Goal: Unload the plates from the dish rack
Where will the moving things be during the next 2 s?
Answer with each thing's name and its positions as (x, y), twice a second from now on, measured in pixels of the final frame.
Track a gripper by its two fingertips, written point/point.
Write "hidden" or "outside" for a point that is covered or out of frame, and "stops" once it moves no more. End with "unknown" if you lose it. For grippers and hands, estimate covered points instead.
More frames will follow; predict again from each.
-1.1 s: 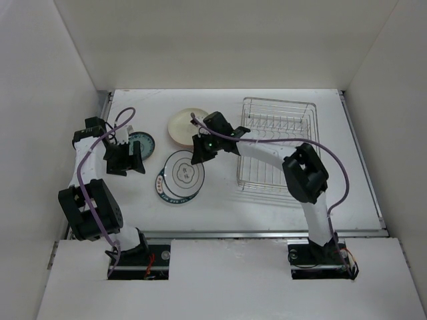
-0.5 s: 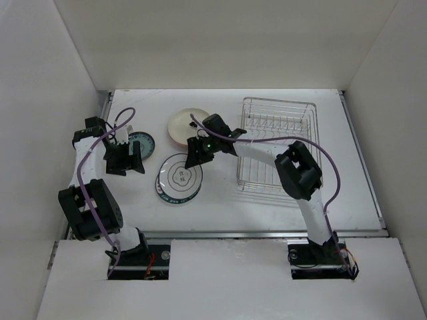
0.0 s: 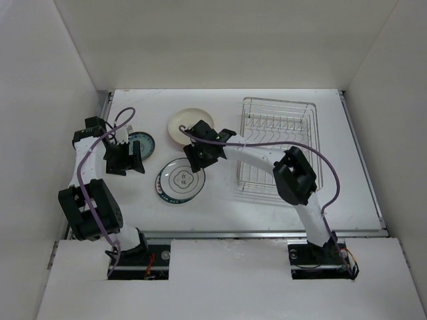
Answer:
robot's left gripper: (127, 173)/(144, 171) (127, 173)/(144, 171) (117, 172)/(137, 169) (56, 176)/(81, 161) (46, 183)/(67, 164)
robot's right gripper: (193, 171)/(203, 166) (192, 174)/(200, 170) (221, 126)/(246, 122) (292, 122)/(317, 133) (304, 123)/(328, 137)

